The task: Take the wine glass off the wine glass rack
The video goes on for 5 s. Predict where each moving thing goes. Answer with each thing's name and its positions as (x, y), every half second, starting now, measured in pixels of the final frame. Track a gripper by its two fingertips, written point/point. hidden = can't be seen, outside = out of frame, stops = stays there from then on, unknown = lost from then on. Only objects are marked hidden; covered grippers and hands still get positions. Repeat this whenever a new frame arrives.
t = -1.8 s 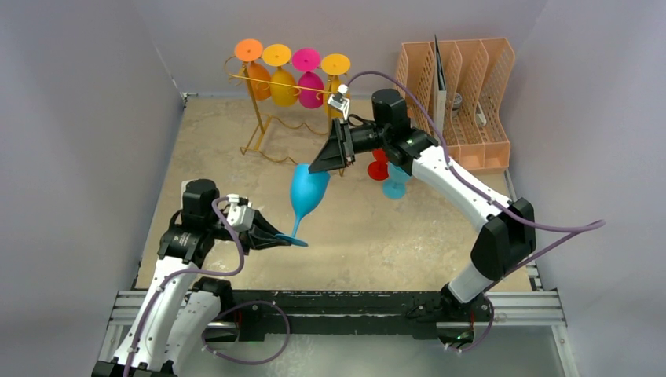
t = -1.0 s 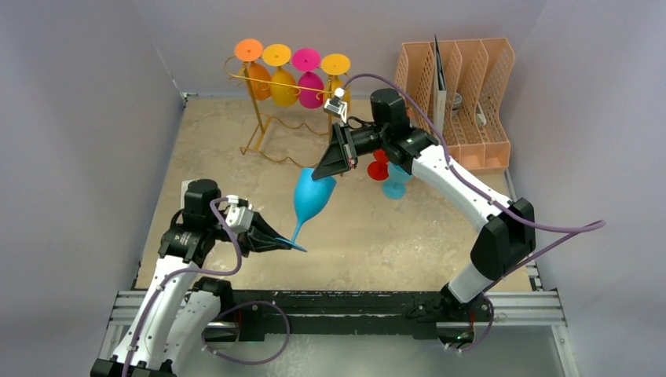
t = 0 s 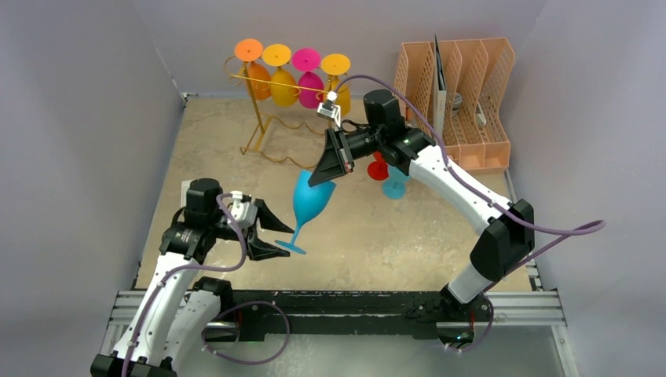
blue wine glass: (308, 206) (313, 201) (326, 194) (345, 186) (353, 182) (354, 176) (359, 171) stops
robot's left gripper: (294, 233)/(290, 251) (291, 220)/(290, 251) (279, 199)/(290, 227) (243, 186)/(272, 196) (228, 192)/(260, 193) stops
robot's right gripper: (309, 183)/(309, 183) (308, 182)/(308, 182) (322, 177)/(322, 177) (345, 172)/(345, 172) (347, 172)/(347, 172) (343, 173)/(343, 173) (346, 166)/(346, 166) (350, 163)/(350, 163) stops

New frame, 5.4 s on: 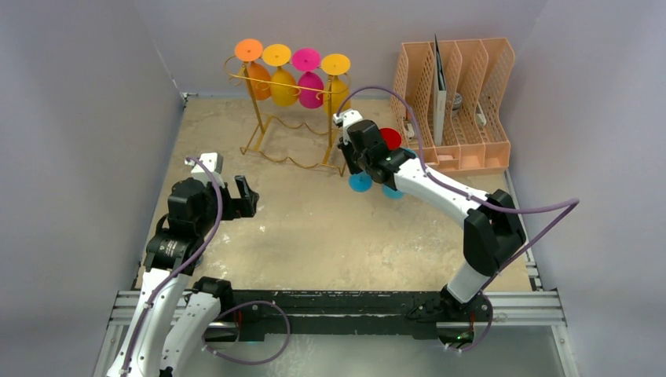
yellow wine glass: (336, 89) (336, 89) (336, 89) (336, 89) (336, 89) (336, 89) (336, 89) (335, 90) (327, 94) (323, 102) (321, 106)
gold wire glass rack: (290, 121) (290, 121) (290, 121) (290, 121) (290, 121) (290, 121) (290, 121) (290, 122) (282, 125) (277, 131) (276, 133)
orange wine glass: (255, 72) (255, 72) (255, 72) (255, 72) (255, 72) (255, 72) (255, 72) (254, 73) (245, 76) stops
yellow wine glass: (281, 78) (281, 78) (281, 78) (281, 78) (281, 78) (281, 78) (281, 78) (280, 79) (272, 83) (269, 86) (268, 88)
pink wine glass: (309, 80) (309, 80) (309, 80) (309, 80) (309, 80) (309, 80) (309, 80) (308, 82) (299, 87) (296, 92) (295, 95)
robot's right gripper: (349, 160)/(350, 159) (349, 158)/(351, 157) (345, 159)/(350, 157) (345, 152)/(353, 148) (358, 130)/(373, 128) (342, 89)/(361, 89) (331, 86)/(350, 82) (327, 86)/(344, 80) (313, 100)/(331, 92) (307, 106)/(326, 98) (305, 108)/(324, 102)

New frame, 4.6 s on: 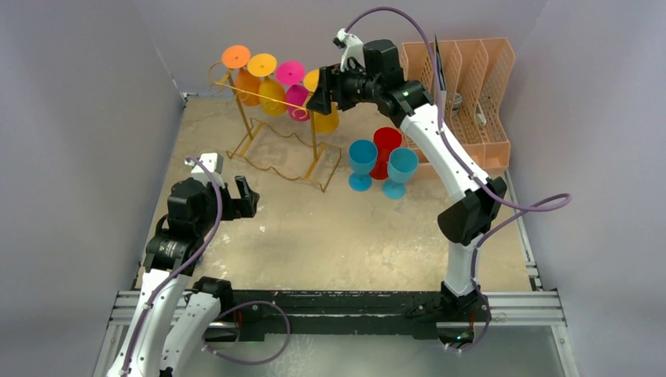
yellow wine glass: (323, 103) (321, 106) (318, 115) (315, 124) (314, 126) (314, 126) (311, 129) (307, 132) (303, 135) stops
gold wire glass rack: (277, 131) (276, 133) (274, 138) (272, 143) (272, 144) (272, 144) (270, 145) (268, 147) stops
yellow wine glass: (268, 86) (268, 89) (268, 93) (268, 98) (268, 99) (268, 99) (267, 100) stops
pink wine glass: (296, 93) (295, 96) (293, 102) (292, 109) (291, 109) (291, 108) (289, 110) (287, 113) stops
robot's right gripper: (307, 106)/(326, 98) (305, 108)/(324, 103) (302, 117)/(322, 112) (293, 136)/(313, 130) (291, 140)/(311, 135) (296, 134)/(318, 126) (288, 142)/(310, 132) (277, 146)/(300, 137) (283, 156)/(307, 146) (307, 126)/(328, 123) (301, 111)/(313, 113)

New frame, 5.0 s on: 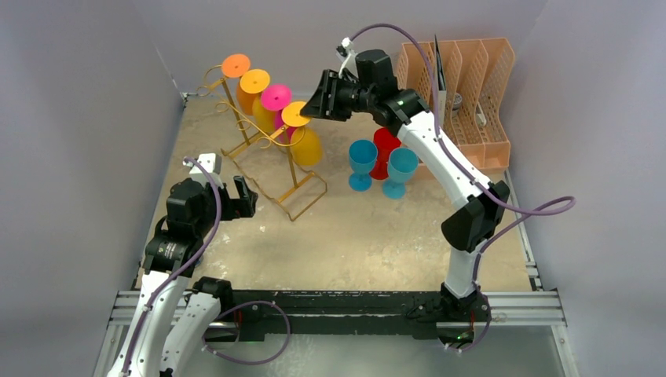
yellow wine glass: (303, 135) (305, 134) (308, 132) (316, 121) (323, 117) (324, 114) (332, 110) (340, 131) (325, 201) (323, 213) (315, 219)
robot's left gripper: (223, 194)/(256, 194) (224, 195)/(256, 194) (225, 195)/(257, 194) (225, 195)/(258, 195) (226, 195)/(258, 195) (226, 195)/(258, 195) (226, 195)/(259, 195) (233, 201)/(263, 201) (262, 215)/(280, 222) (279, 228)/(287, 235) (282, 228)/(287, 233)
robot's right gripper: (302, 111)/(312, 113) (304, 110)/(306, 111) (307, 108)/(308, 109) (308, 103)/(308, 103) (314, 99)/(314, 99) (318, 95)/(318, 95) (326, 94)/(326, 94) (336, 123)/(336, 123) (326, 198)/(326, 198) (323, 214)/(323, 214) (314, 220)/(314, 220)

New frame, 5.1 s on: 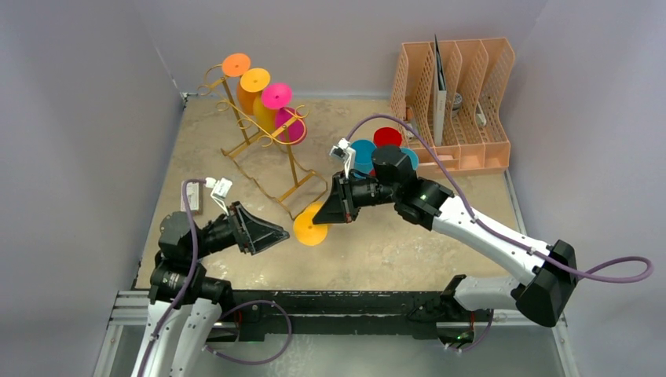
robot's left gripper: (283, 227)/(288, 232) (287, 224)/(291, 227) (300, 229)/(303, 232) (305, 225)/(307, 227) (306, 231)/(307, 231) (307, 230)/(308, 234) (311, 238)/(312, 240) (312, 233)/(312, 234) (310, 235)/(311, 239) (309, 238)/(310, 241) (312, 234)/(312, 234)

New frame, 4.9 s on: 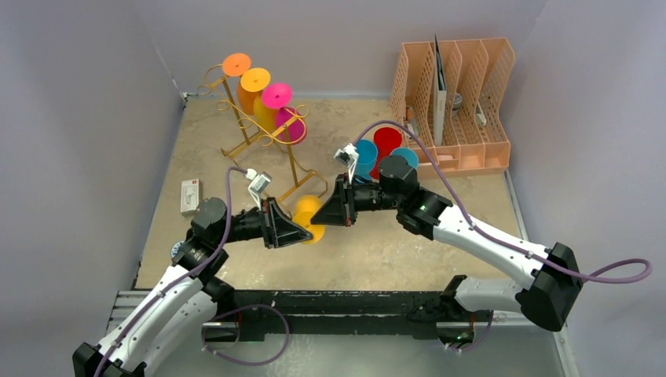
yellow wine glass: (309, 218) (302, 223) (302, 209) (305, 203) (312, 217) (316, 222) (318, 224) (320, 227) (322, 228) (326, 229) (334, 226)
robot's left gripper: (312, 233)/(312, 234) (308, 243)/(309, 244) (303, 237)/(303, 238) (302, 243)/(302, 245) (301, 261)/(301, 262) (301, 265)/(301, 266) (301, 266)/(300, 268) (301, 268)/(301, 269) (302, 265)/(301, 270) (305, 255)/(300, 272) (302, 232)/(300, 266)
robot's right gripper: (311, 219)/(311, 219) (317, 225)/(322, 215) (342, 195)/(357, 188) (338, 195)/(350, 188) (335, 189)/(344, 179) (326, 196)/(330, 192) (321, 201)/(323, 200) (324, 206)/(324, 206) (327, 208)/(327, 208) (329, 212)/(329, 212) (336, 213)/(336, 213)

